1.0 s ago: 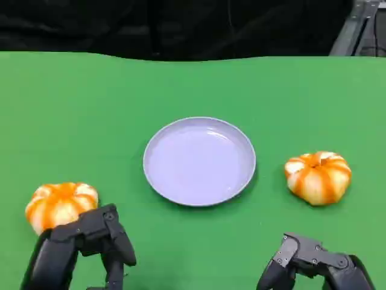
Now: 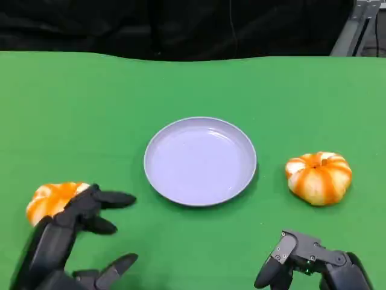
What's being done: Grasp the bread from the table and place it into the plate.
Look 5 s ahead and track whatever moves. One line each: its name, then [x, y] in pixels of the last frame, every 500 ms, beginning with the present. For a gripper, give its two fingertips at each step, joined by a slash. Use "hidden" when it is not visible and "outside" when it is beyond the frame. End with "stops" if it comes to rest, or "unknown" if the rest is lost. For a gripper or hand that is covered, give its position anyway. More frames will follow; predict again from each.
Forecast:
orange striped bread roll: [62, 210] [62, 210] [62, 210] [68, 203] [94, 178] [137, 171] [181, 163] [207, 159] stops
left gripper: [137, 256]/[136, 199] [106, 237]/[102, 191] [80, 222]/[74, 186] [79, 217]/[75, 187] [99, 200]/[100, 163] [134, 188]/[143, 147] [169, 176]/[186, 131] [182, 173]/[203, 131] [162, 183]/[184, 154] [143, 192]/[164, 177] [124, 215]/[145, 212]

